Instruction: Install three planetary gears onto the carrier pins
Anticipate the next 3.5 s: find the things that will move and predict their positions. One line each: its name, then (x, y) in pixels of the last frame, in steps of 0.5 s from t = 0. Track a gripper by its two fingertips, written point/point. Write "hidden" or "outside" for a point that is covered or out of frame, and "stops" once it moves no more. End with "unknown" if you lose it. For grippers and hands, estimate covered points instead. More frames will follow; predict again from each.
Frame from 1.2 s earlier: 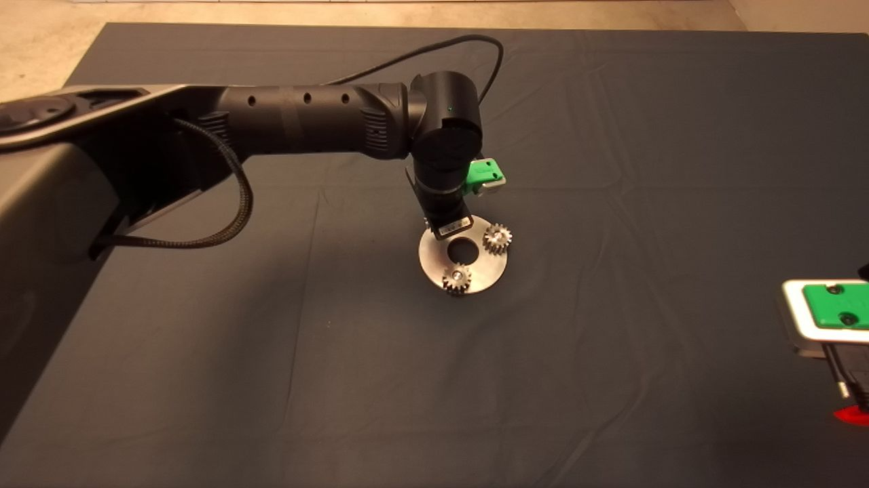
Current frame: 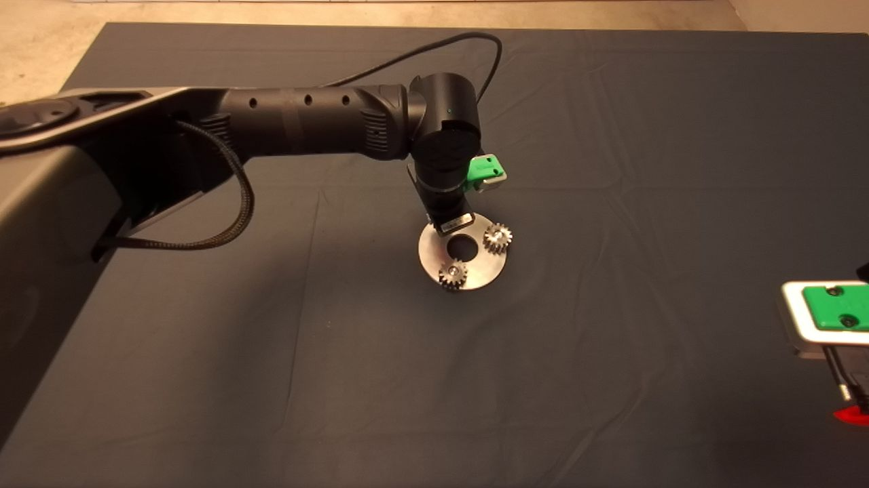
robot's left gripper: (438, 208)/(445, 222) (437, 208)/(445, 222) (437, 207)/(446, 223) (436, 206)/(446, 224) (428, 195)/(441, 218) (427, 204)/(439, 227) (400, 226)/(413, 249) (355, 282)/(371, 308)
robot's right gripper: (847, 413)/(826, 363) (847, 413)/(826, 363) (847, 413)/(825, 363) (845, 413)/(823, 363) (844, 413)/(822, 363) (842, 413)/(820, 363) (837, 428)/(813, 378) (805, 444)/(784, 395)

